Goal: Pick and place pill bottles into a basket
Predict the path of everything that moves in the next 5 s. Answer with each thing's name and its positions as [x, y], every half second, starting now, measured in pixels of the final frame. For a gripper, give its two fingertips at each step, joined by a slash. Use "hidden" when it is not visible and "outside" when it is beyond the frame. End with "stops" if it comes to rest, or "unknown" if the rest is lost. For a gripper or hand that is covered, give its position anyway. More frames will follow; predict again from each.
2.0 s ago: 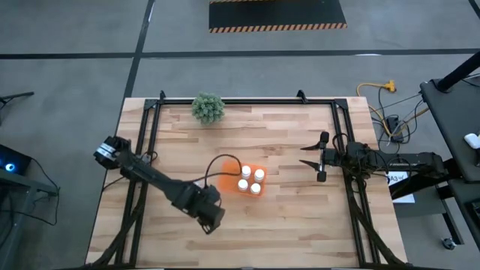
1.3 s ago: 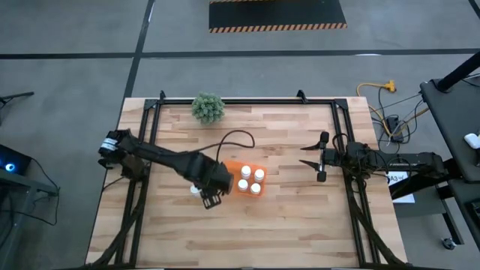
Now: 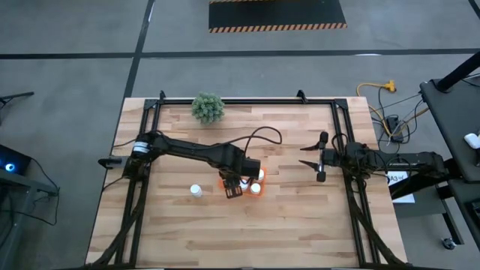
robot's left gripper: [230, 171]/[232, 178] [230, 174]/[231, 181] [228, 178]/[229, 184] [227, 179]/[229, 185] [227, 177]/[229, 187] [229, 179]/[229, 189] [222, 188]/[221, 199] [212, 189]/[211, 200] [211, 188]/[209, 198] [210, 185]/[208, 195] [203, 184]/[201, 195]

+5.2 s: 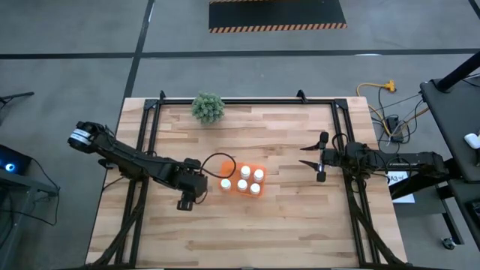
white pill bottle: hidden hidden hidden hidden [211, 178] [221, 177] hidden hidden hidden hidden hidden
robot's left gripper: [202, 184]/[200, 194] [200, 184]/[199, 194] [199, 184]/[197, 193] [201, 186]/[200, 193] [206, 176]/[205, 183] [217, 170]/[216, 178] [226, 164]/[225, 172] [227, 163]/[226, 170] [230, 162]/[229, 169] [229, 162]/[228, 171] [231, 157]/[231, 168]

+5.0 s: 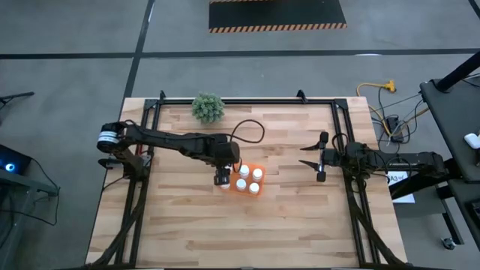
robot's left gripper: [231, 157]/[231, 168] [239, 156]/[240, 167] [240, 152]/[240, 163] [208, 147]/[208, 159] [197, 146]/[196, 158] [191, 150]/[190, 162] [188, 154]/[188, 166] [189, 155]/[188, 167] [190, 156]/[189, 167] [192, 157]/[191, 169] [193, 158]/[192, 170]

